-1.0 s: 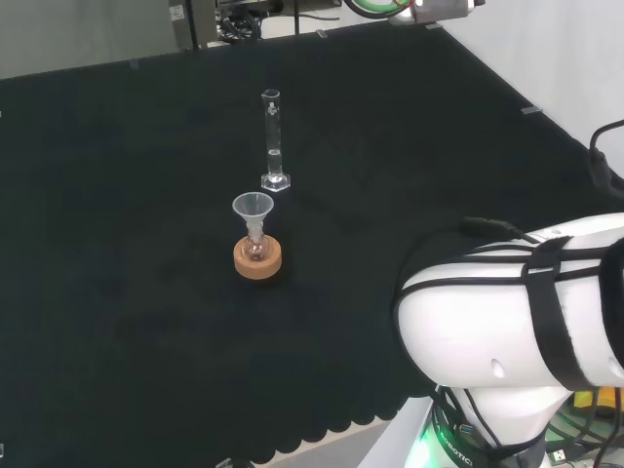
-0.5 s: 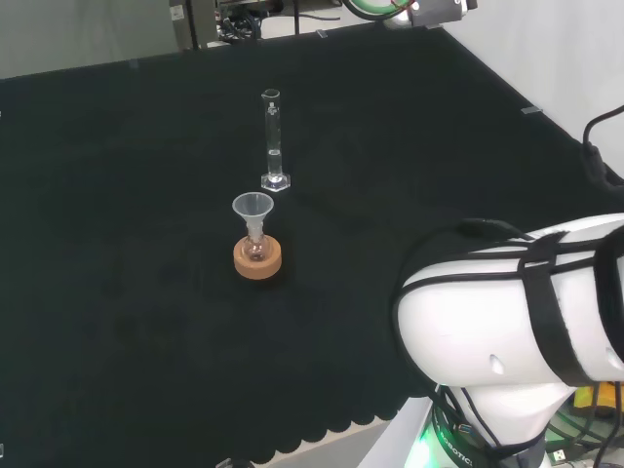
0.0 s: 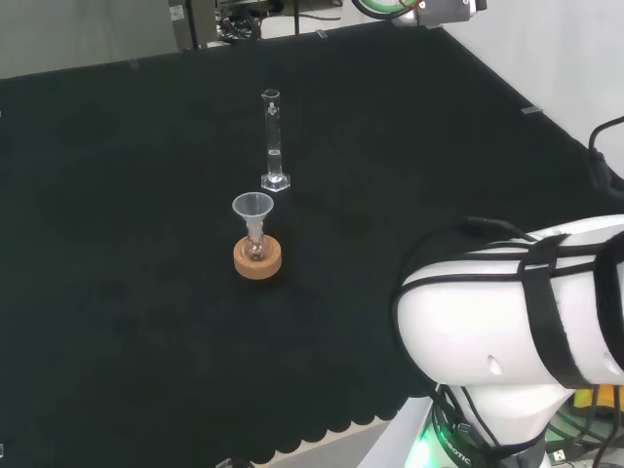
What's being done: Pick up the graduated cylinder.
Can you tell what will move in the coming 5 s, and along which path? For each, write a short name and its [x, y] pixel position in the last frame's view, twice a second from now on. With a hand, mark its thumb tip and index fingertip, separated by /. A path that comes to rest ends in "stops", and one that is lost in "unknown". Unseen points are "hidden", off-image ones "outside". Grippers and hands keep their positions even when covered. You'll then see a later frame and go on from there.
black and white robot hand: outside outside [336, 3]/[327, 33] [342, 29]/[330, 59] [339, 30]/[329, 60] [317, 70]/[311, 99] [296, 88]/[297, 119] [280, 96]/[286, 128] [272, 96]/[280, 131] [268, 104]/[275, 138] [263, 105]/[268, 142]

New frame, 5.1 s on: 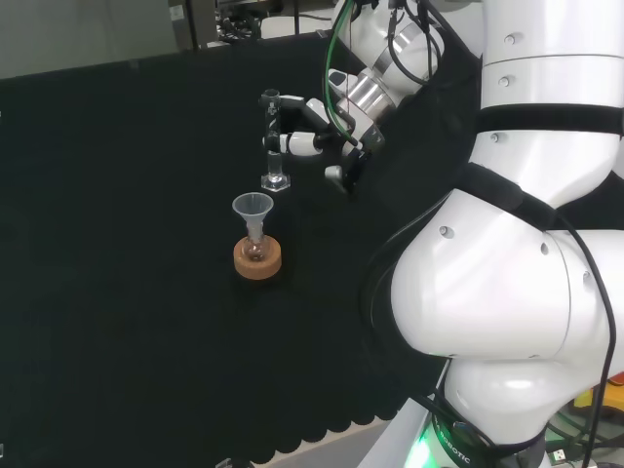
clear glass graduated cylinder: [274, 142] [274, 142] [274, 142] [274, 142] [274, 142] [275, 142] [278, 137] [284, 129] [290, 121] [305, 120] [322, 121]
black and white robot hand: [262, 104]/[266, 142] [261, 108]/[265, 143] [259, 111]/[263, 144] [257, 115]/[262, 144] [258, 118]/[263, 142] [258, 121]/[263, 141] [262, 118]/[266, 136] [267, 111]/[269, 128] [272, 105]/[273, 120] [283, 103]/[286, 121] [296, 103]/[300, 124]

